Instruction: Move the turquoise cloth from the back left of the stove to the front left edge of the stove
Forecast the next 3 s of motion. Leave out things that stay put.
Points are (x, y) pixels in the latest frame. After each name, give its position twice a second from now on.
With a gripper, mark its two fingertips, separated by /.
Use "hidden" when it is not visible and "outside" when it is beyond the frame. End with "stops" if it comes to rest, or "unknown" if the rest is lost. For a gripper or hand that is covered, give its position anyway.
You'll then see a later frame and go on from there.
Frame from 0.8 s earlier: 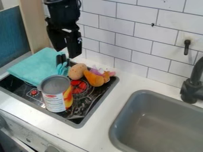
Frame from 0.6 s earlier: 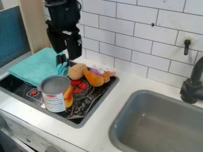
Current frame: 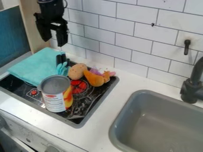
turquoise cloth: (39, 67) (39, 67) (39, 67) (33, 73) (24, 82) (16, 87) (13, 88)
black robot gripper: (46, 41)/(61, 46) (37, 49)/(52, 54) (34, 56)/(48, 61) (26, 64)/(41, 70) (15, 72)/(30, 79) (6, 75)/(20, 82) (4, 65)/(19, 69)

